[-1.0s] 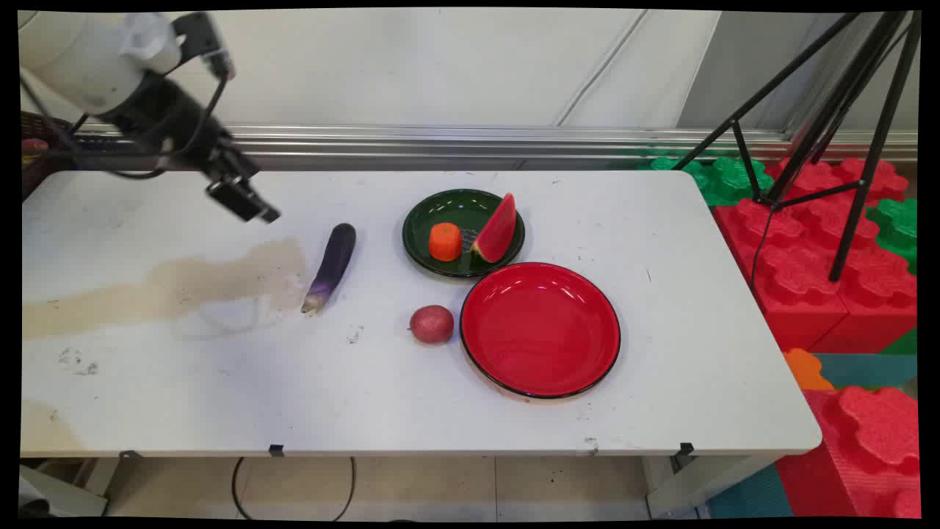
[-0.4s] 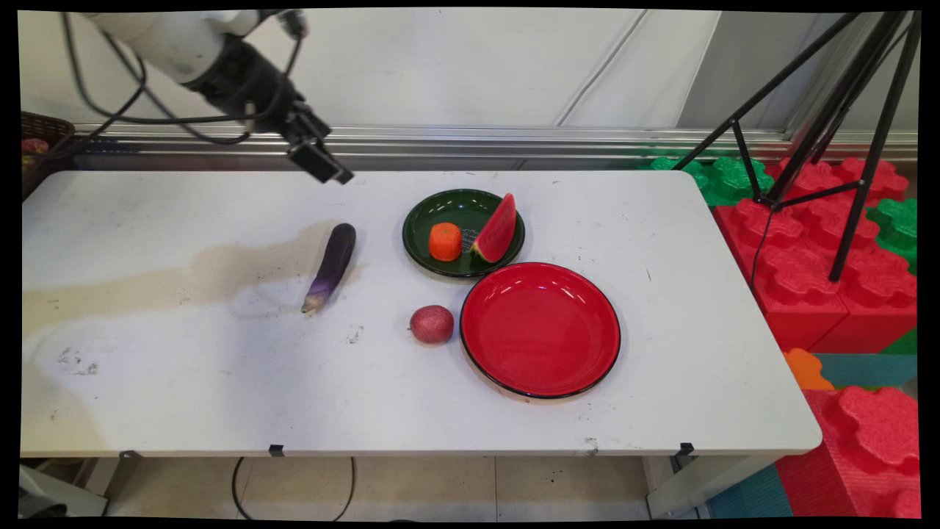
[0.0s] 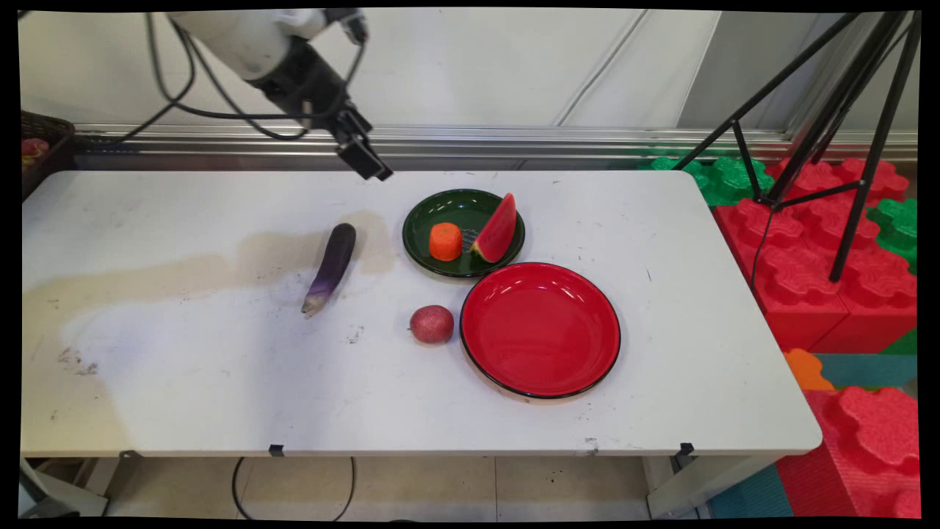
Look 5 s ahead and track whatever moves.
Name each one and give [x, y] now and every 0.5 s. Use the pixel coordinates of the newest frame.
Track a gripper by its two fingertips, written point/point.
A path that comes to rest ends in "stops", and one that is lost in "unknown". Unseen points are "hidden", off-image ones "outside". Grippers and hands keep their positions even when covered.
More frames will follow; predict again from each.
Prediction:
orange carrot piece: [445, 241] [445, 241] [445, 241] [445, 241] [445, 241] [445, 236] [442, 197] [424, 154] [396, 167] [378, 193] [373, 230]
black robot gripper: [369, 175]/[386, 176] [407, 199]/[421, 200] [425, 228]/[436, 226] [439, 248]/[445, 235] [444, 259]/[448, 240] [445, 250]/[448, 236] [441, 210]/[446, 197] [424, 172]/[431, 158] [396, 186]/[406, 173] [378, 215]/[388, 199] [376, 252]/[384, 235]

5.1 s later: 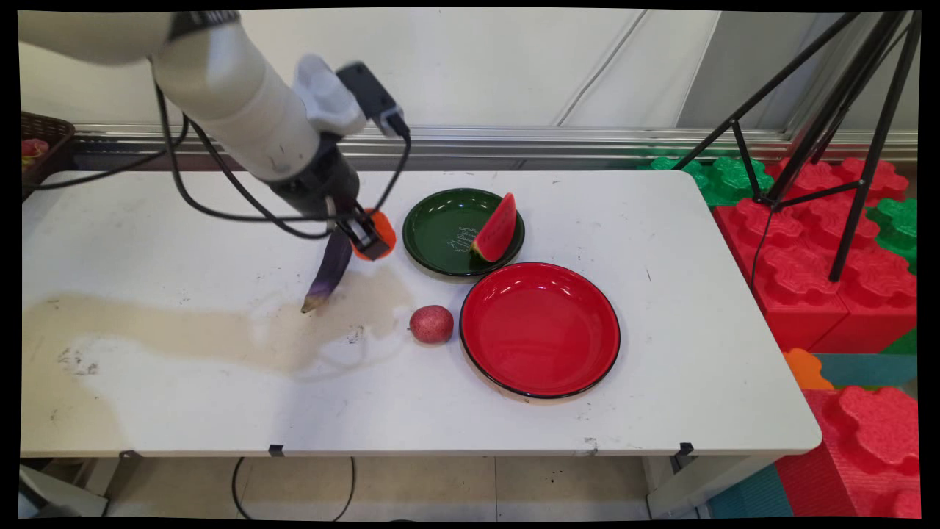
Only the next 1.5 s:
orange carrot piece: [373, 235] [376, 260] [381, 280] [383, 298]
black robot gripper: [376, 257]/[383, 240] [382, 284]/[387, 264] [388, 303]/[391, 284] [391, 319]/[392, 300]

